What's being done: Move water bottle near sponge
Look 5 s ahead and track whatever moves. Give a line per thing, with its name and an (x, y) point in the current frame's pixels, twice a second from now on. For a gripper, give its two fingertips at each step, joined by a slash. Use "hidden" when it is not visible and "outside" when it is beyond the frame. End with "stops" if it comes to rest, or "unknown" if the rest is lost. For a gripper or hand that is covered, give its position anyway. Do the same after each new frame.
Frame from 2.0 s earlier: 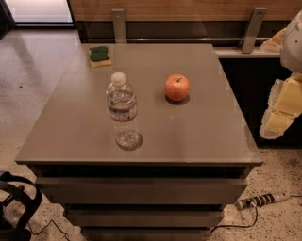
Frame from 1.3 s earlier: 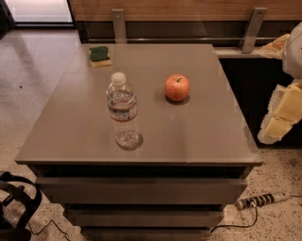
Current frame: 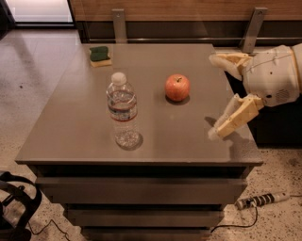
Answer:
clear plastic water bottle: (124, 112) (124, 112) (124, 112) (124, 112) (124, 112) (124, 112) (124, 112) (122, 113) (121, 113) (122, 108) (126, 91)
robot gripper with yellow fingers: (211, 59)/(211, 136) (185, 61)/(188, 133) (165, 64)/(169, 129) (152, 65)/(157, 129) (142, 69)/(147, 130) (130, 71)/(134, 130) (119, 73)/(120, 129) (116, 78)/(115, 123) (114, 82)/(110, 117) (113, 80)/(107, 107) (116, 64)/(111, 89)

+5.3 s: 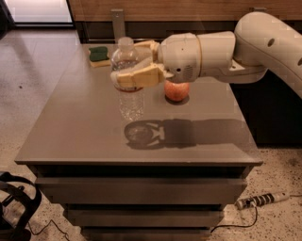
clear plastic water bottle: (128, 80) (146, 47) (160, 23) (167, 11) (161, 14) (154, 19) (146, 25) (140, 30) (137, 34) (137, 38) (140, 42)
robot gripper with yellow fingers: (118, 53)/(113, 77) (135, 17)/(130, 35) outside outside outside (143, 0)/(138, 3) (136, 3)/(130, 10) (131, 7)/(125, 18) (129, 13)/(124, 24) (129, 18)/(124, 29) (131, 23)/(126, 34)

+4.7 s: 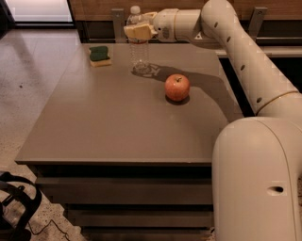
clear plastic water bottle: (138, 40) (140, 43) (139, 44) (138, 43) (138, 41) (138, 32) (135, 29) (135, 32) (134, 34) (135, 38) (135, 43)
robot gripper with yellow fingers: (130, 19)/(126, 31) (131, 24)/(127, 35) (130, 24)/(126, 35) (129, 24)/(125, 34) (130, 22)/(126, 32) (130, 13)/(126, 22) (128, 9)/(123, 18) (127, 12)/(122, 20) (127, 15)/(122, 23) (128, 19)/(122, 28) (129, 24)/(123, 33)

